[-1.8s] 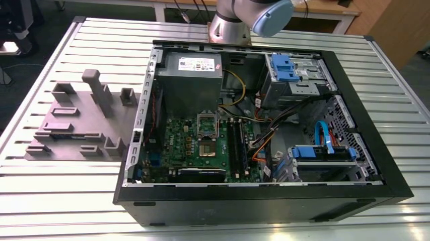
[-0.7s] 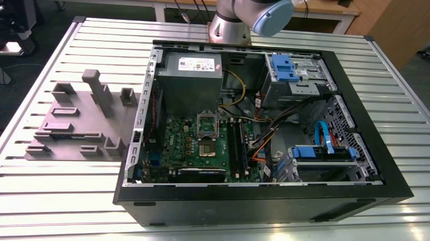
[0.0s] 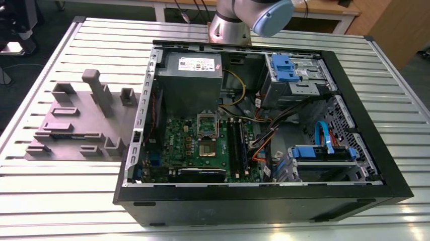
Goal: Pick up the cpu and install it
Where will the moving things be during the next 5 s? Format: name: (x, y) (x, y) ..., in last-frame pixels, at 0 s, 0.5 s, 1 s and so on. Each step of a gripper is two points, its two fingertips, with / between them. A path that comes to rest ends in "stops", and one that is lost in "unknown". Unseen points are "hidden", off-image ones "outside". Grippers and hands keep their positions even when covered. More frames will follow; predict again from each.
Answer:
silver CPU chip: (11, 48) (12, 48) (13, 48) (14, 48) (15, 48) (16, 48) (17, 49) (18, 49) stops
gripper: (29, 52)/(5, 51) (30, 52)/(6, 51) (31, 52)/(7, 52) (31, 52)/(7, 52) (32, 52)/(8, 52) (33, 52)/(9, 52) (34, 52)/(11, 52) (35, 52)/(11, 52) stops

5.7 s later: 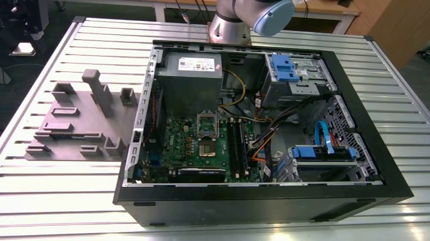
silver CPU chip: (23, 49) (24, 49) (25, 49) (26, 49) (27, 49) (28, 49) (29, 49) (30, 49) (31, 49) stops
gripper: (40, 52)/(16, 52) (41, 52)/(17, 52) (42, 52)/(18, 52) (42, 52)/(19, 52) (43, 52)/(20, 52) (44, 53)/(21, 52) (46, 53)/(22, 52) (46, 53)/(23, 52) (47, 53)/(24, 52) stops

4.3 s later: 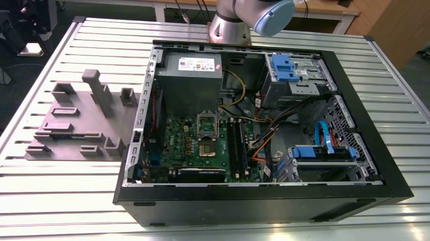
silver CPU chip: (32, 50) (33, 50) (34, 50) (36, 50) (37, 50) (38, 50) (39, 50) (40, 50) (40, 50) stops
gripper: (48, 53)/(24, 52) (48, 53)/(25, 52) (51, 53)/(27, 52) (54, 53)/(31, 52) (56, 53)/(33, 52) (56, 53)/(33, 52) (57, 53)/(34, 52) (58, 53)/(35, 52) (59, 53)/(35, 53) stops

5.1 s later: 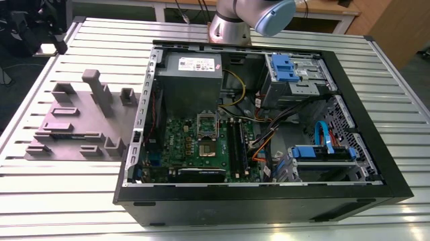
silver CPU chip: (44, 50) (46, 50) (47, 50) (49, 50) (50, 50) (50, 50) stops

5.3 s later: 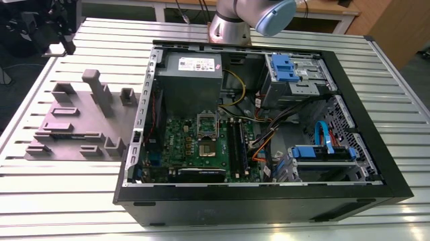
silver CPU chip: (54, 50) (55, 50) (56, 50) (57, 50) (57, 50) (58, 50) (59, 50) stops

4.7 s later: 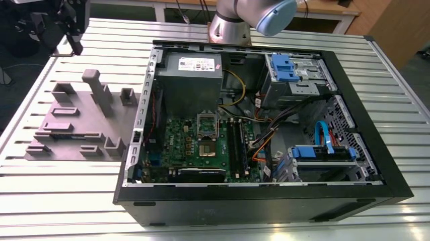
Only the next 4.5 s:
silver CPU chip: (62, 50) (63, 50) (63, 50) (64, 50) (66, 50) (67, 50) (68, 50) (69, 50) stops
gripper: (77, 54)/(55, 53) (78, 54)/(56, 53) (79, 54)/(56, 53) (80, 54)/(57, 53) (81, 54)/(58, 53) (82, 54)/(59, 53) (83, 54)/(60, 53) (85, 54)/(63, 53) stops

